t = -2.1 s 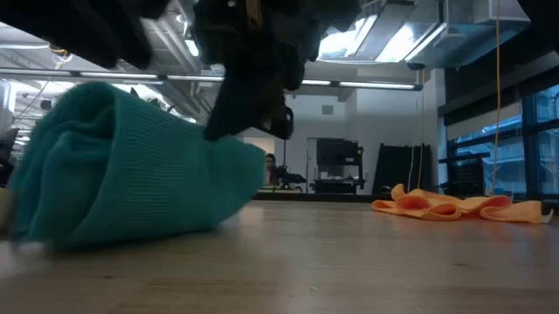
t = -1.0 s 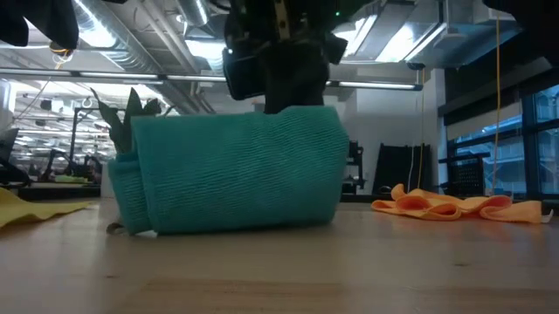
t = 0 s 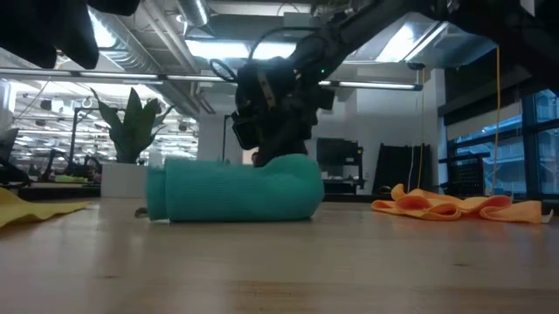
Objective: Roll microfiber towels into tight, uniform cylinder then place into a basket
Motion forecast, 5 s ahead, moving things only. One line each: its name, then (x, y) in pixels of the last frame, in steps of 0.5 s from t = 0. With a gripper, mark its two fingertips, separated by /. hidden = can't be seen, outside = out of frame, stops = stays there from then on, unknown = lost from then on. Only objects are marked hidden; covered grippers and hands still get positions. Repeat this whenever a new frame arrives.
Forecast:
teal microfiber towel: (234, 190) (234, 197) (228, 197) (228, 197) (223, 195) stops
robot's left gripper: (86, 59)/(53, 58) (85, 65)/(52, 65) (83, 72)/(51, 72) (83, 72)/(51, 72) (78, 77)/(46, 78) (54, 129)/(29, 132) (28, 124)/(8, 127) (21, 120)/(3, 122) (78, 94)/(67, 96) (146, 108)/(141, 112) (153, 122)/(148, 127)
robot's right gripper: (261, 165)/(261, 165) (261, 203)/(261, 203) (250, 200)/(252, 203) (246, 199)/(254, 209) (230, 169)/(239, 180) (266, 136)/(273, 141) (303, 93)/(307, 96) (324, 34)/(325, 42) (358, 101)/(358, 98) (311, 145)/(306, 137) (274, 145)/(270, 133)

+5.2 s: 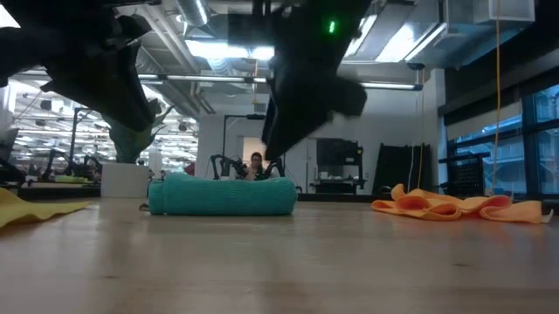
teal microfiber towel: (223, 195) (224, 196) (226, 196) (225, 196) (240, 196) (272, 177) (370, 113) (500, 51) hidden hidden hidden
robot's left gripper: (149, 124)/(144, 129) (144, 124)/(139, 130) (143, 124)/(138, 130) (143, 124)/(138, 130) (143, 124)/(138, 130) (139, 127)/(133, 133) (137, 125)/(131, 130) (167, 52)/(160, 52) outside outside outside
robot's right gripper: (268, 159)/(266, 142) (256, 181)/(252, 167) (259, 217)/(256, 200) (261, 227)/(262, 218) (265, 218)/(266, 217) (295, 182)/(295, 181) (390, 114)/(389, 113) outside outside outside outside

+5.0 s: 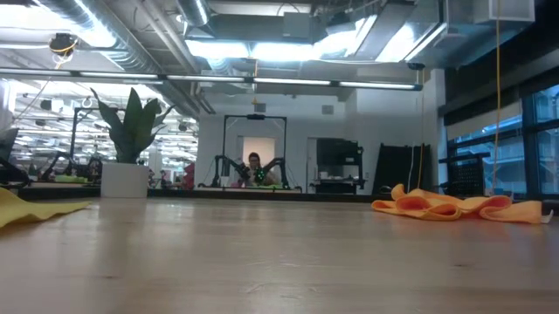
yellow microfiber towel: (24, 208) (24, 208) (24, 208) (24, 208) (24, 208) (24, 209) (59, 212) (128, 214) (133, 213) stops
robot's left gripper: outside outside outside (89, 37)/(70, 29) outside outside (13, 243)/outside (203, 207)/(201, 210) (134, 156)/(126, 154) (100, 165)/(90, 165) (99, 168)/(89, 169)

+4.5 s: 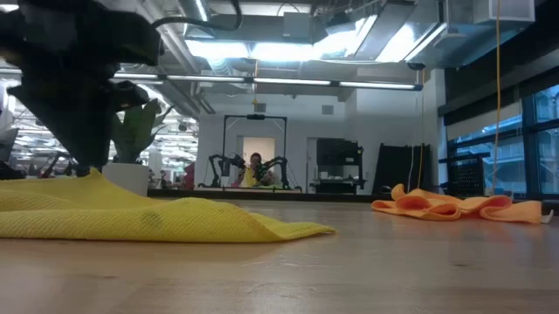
yellow microfiber towel: (133, 213) (133, 213) (133, 214) (130, 212) (119, 198) (107, 184) (100, 175) (100, 171) (104, 161) (112, 141) (112, 140)
robot's left gripper: (100, 165)/(90, 165) (99, 168)/(89, 169) (94, 184)/(85, 186) (91, 184)/(81, 185) (83, 172)/(82, 172) outside outside outside outside outside outside
robot's right gripper: outside outside outside outside outside outside outside/(155, 18) (81, 149)/(115, 137) (210, 237)/(210, 208) (258, 236)/(249, 204) (261, 205)/(257, 181)

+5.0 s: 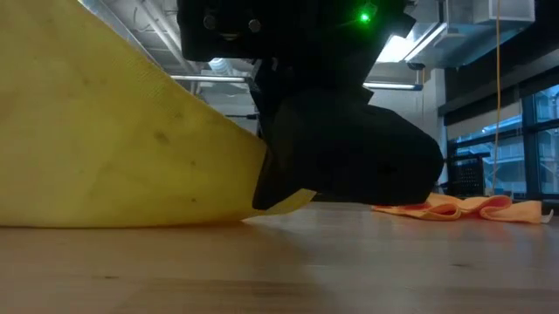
yellow microfiber towel: (112, 140) (136, 126) (187, 108) (254, 98) (268, 103) (261, 109) (274, 107) (318, 115) (336, 125) (334, 126) (329, 123)
robot's left gripper: outside outside outside outside (189, 20)/(189, 20) (191, 37)/(191, 37) (194, 21)/(194, 21) outside (187, 5)/(187, 5) (195, 72)/(194, 72) (269, 127)/(267, 135)
robot's right gripper: (261, 205)/(257, 181) (283, 166)/(283, 166) (306, 21)/(306, 21) outside (321, 15)/(321, 15) (319, 32)/(319, 32) (322, 15)/(322, 15) (327, 9)/(327, 9) (328, 17)/(328, 16) (327, 21)/(327, 21) (321, 18)/(321, 18)

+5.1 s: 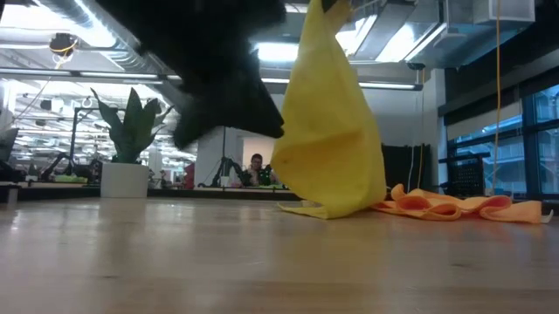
yellow microfiber towel: (328, 122) (300, 120) (295, 120) (289, 120) (286, 119) (289, 120) (286, 120) (281, 120) (279, 120) stops
robot's left gripper: (281, 125)/(281, 133) (285, 122)/(287, 131) (267, 84)/(270, 95) (261, 72)/(264, 82) (259, 59)/(261, 71) (249, 36)/(252, 48) (272, 77)/(275, 88) (281, 101)/(284, 111) (275, 99)/(278, 108) (271, 99)/(274, 106) (269, 89)/(269, 89)
robot's right gripper: (320, 16)/(321, 16) outside (299, 2)/(300, 2) (299, 5)/(300, 5) (300, 6)/(301, 6) (300, 6)/(300, 6) (289, 3)/(289, 4) stops

